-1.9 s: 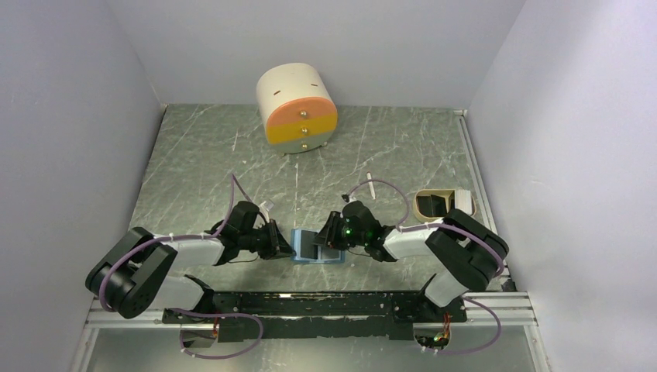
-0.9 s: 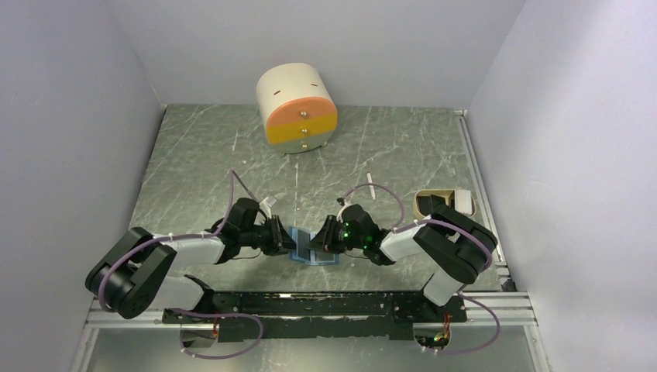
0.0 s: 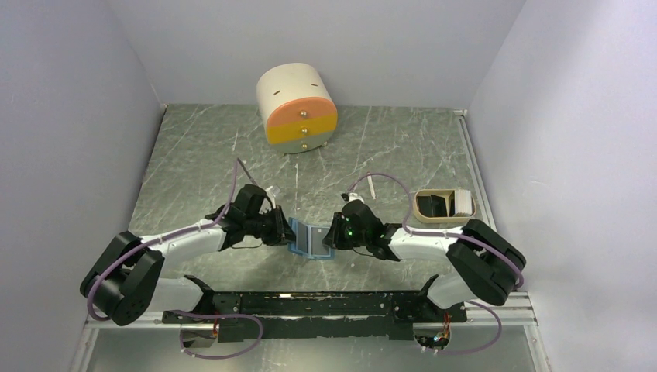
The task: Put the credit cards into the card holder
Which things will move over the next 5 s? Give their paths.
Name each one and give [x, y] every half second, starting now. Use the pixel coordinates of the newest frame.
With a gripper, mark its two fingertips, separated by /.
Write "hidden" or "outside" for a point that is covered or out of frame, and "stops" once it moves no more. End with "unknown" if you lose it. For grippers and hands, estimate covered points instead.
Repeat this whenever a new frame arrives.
blue card holder: [311, 239] [320, 240] stops
robot's left gripper: [299, 241]/[299, 240] [311, 243]/[312, 243] [315, 243]/[316, 243] [311, 244]/[312, 243] [309, 251]/[310, 250] stops
robot's right gripper: [323, 241]/[326, 241] [322, 240]/[325, 240] [331, 238]/[335, 238] [353, 196]/[367, 197] [408, 183]/[428, 184] [440, 187]/[462, 187] [449, 201]/[469, 200] [455, 201]/[467, 200] [459, 198]/[464, 198] [451, 201]/[451, 201] [439, 195]/[439, 195]

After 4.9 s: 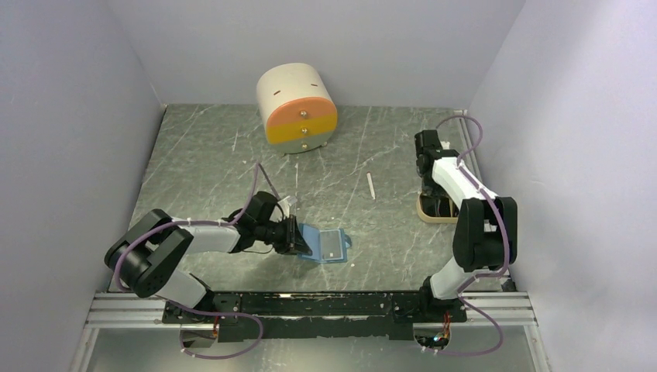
black credit card: hidden [408, 168] [366, 195] [333, 218] [330, 224] [326, 229] [323, 235] [322, 240] [321, 245] [317, 245] [313, 245]
robot's left gripper: [311, 253]/[312, 252] [310, 251]/[311, 251] [309, 251]/[311, 249] [305, 248]/[308, 246] [300, 248]/[300, 248] stops
robot's right gripper: [441, 198]/[441, 198] [416, 175]/[416, 175] [367, 186]/[367, 186] [334, 218]/[334, 218] [328, 231]/[328, 231] [327, 233]/[327, 233] [327, 230]/[327, 230] [326, 235]/[326, 235] [324, 242]/[324, 242] [318, 243]/[318, 243] [316, 241]/[321, 242]

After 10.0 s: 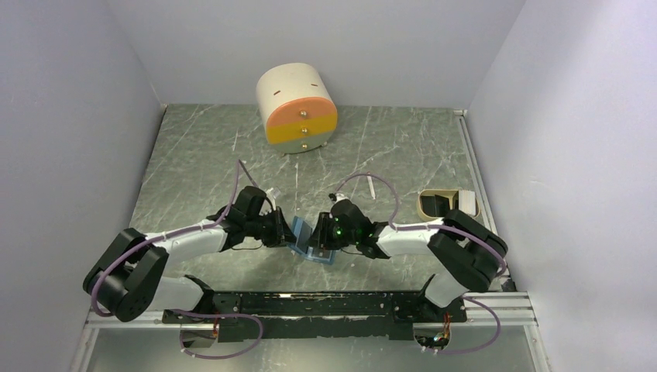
robot's right gripper: [307, 243]/[313, 243] [315, 239]/[319, 239] [316, 236]/[323, 236] [347, 198]/[364, 199] [413, 176]/[436, 178] [442, 186]/[465, 187] [454, 199]/[475, 197] [459, 199]/[473, 198] [461, 197]/[469, 196] [460, 190]/[460, 190] [448, 186]/[448, 186]

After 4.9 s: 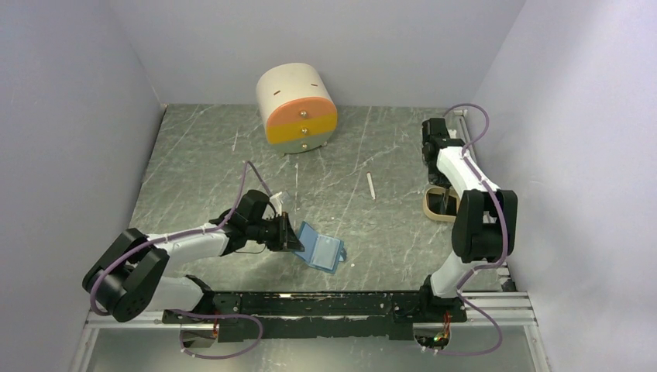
black credit card: hidden hidden [362, 196] [335, 217] [323, 228] [326, 232] [327, 233] [326, 234] [326, 237] stops
robot's left gripper: [303, 248]/[304, 248] [313, 239]/[314, 239] [309, 246]/[312, 244] [305, 247]/[309, 244] [299, 249]/[301, 248] [300, 250]/[300, 250] [299, 253]/[299, 252] stops
robot's right gripper: [448, 186]/[448, 186] [427, 164]/[427, 164] [364, 187]/[364, 187] [331, 214]/[331, 214] [326, 223]/[326, 223] [329, 224]/[329, 224] [330, 226]/[330, 226] [328, 226]/[328, 226] [328, 228]/[328, 228] [328, 233]/[328, 233] [327, 234]/[327, 234]

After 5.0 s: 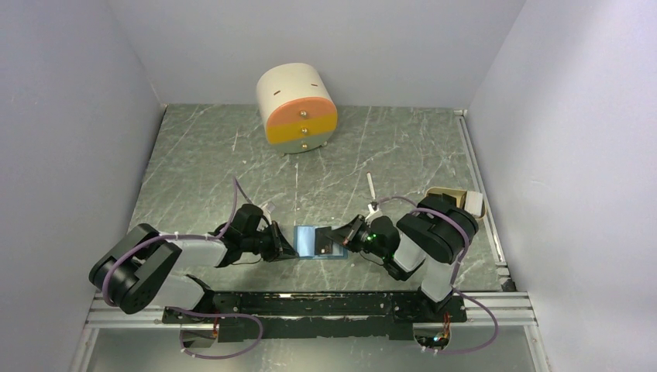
black credit card: [323, 240] [322, 236] [322, 238] [320, 239] [318, 239] [314, 240] [310, 240] [306, 240] stops
robot's right gripper: [327, 233]/[327, 233] [326, 228]/[326, 228] [324, 232]/[324, 232] [319, 228]/[321, 230] [328, 229]/[336, 231] [314, 233]/[322, 235] [312, 236]/[315, 236] [314, 236]/[321, 237] [332, 224]/[340, 224] [337, 231]/[345, 230] [344, 228]/[345, 228]

